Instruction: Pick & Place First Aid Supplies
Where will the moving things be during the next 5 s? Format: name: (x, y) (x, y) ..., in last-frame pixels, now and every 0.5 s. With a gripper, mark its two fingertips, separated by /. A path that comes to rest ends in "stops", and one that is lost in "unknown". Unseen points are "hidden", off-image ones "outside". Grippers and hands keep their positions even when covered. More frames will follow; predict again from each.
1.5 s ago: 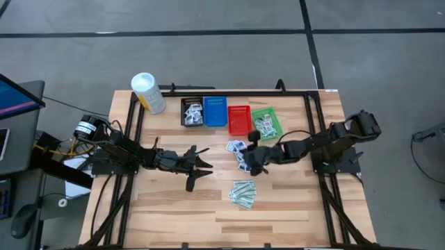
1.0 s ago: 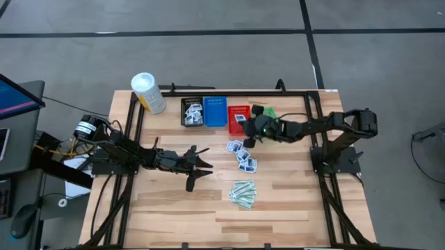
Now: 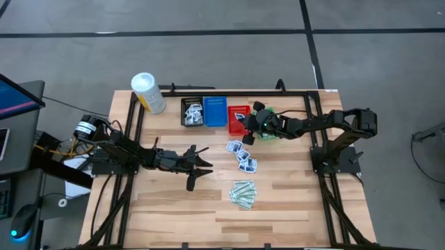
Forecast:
blue and white wipe packet: (240, 117) (240, 120) (241, 124) stops
blue and white wipe packet: (243, 166) (243, 166) (243, 166) (243, 166) (243, 166) (243, 166) (243, 166) (243, 166) (243, 165) (244, 163) (244, 153)
robot's right gripper: (238, 120)/(238, 120) (238, 121)/(239, 118) (237, 123)/(239, 118) (238, 153)/(237, 148) (252, 173)/(251, 168) (252, 168)/(251, 163) (252, 169)/(252, 164) (253, 167)/(253, 165) (252, 165)/(252, 165) (249, 164)/(249, 164) (248, 160)/(248, 160)

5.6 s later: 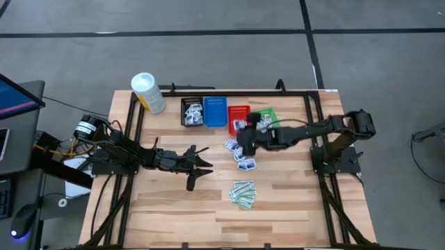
robot's right gripper: (240, 129)/(240, 129) (240, 121)/(240, 121) (239, 122)/(240, 120) (243, 141)/(243, 136) (252, 169)/(251, 165) (250, 170)/(249, 166) (249, 170)/(248, 166) (249, 170)/(248, 166) (249, 169)/(248, 165) (249, 166)/(249, 162) (253, 166)/(253, 162)

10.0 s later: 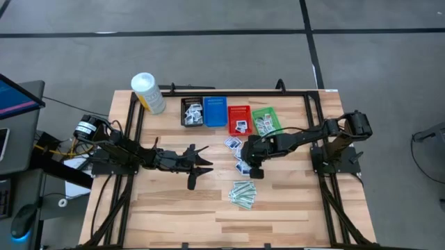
blue and white wipe packet: (246, 167) (245, 169) (246, 169) (247, 167) (247, 162) (239, 137) (240, 119) stops
robot's right gripper: (246, 164)/(246, 161) (247, 172)/(246, 168) (248, 171)/(247, 165) (249, 167)/(249, 165) (249, 165)/(249, 165) (240, 136)/(240, 136) (238, 122)/(240, 119) (235, 133)/(237, 128) (238, 165)/(237, 160) (240, 172)/(239, 167) (241, 171)/(240, 167)

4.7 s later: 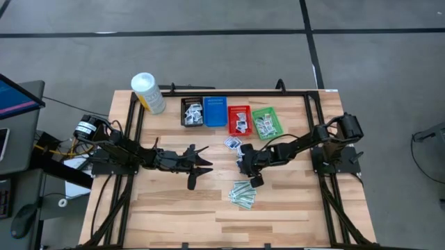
blue and white wipe packet: (242, 163) (241, 163) (241, 163) (240, 151) (240, 131) (241, 115) (240, 116) (239, 124) stops
robot's right gripper: (240, 172)/(239, 167) (241, 170)/(241, 169) (239, 167)/(239, 167) (237, 156)/(237, 156) (237, 137)/(237, 137) (240, 115)/(240, 115) (236, 118)/(236, 118) (236, 118)/(237, 117) (234, 135)/(236, 128) (242, 160)/(241, 153) (245, 160)/(244, 154)

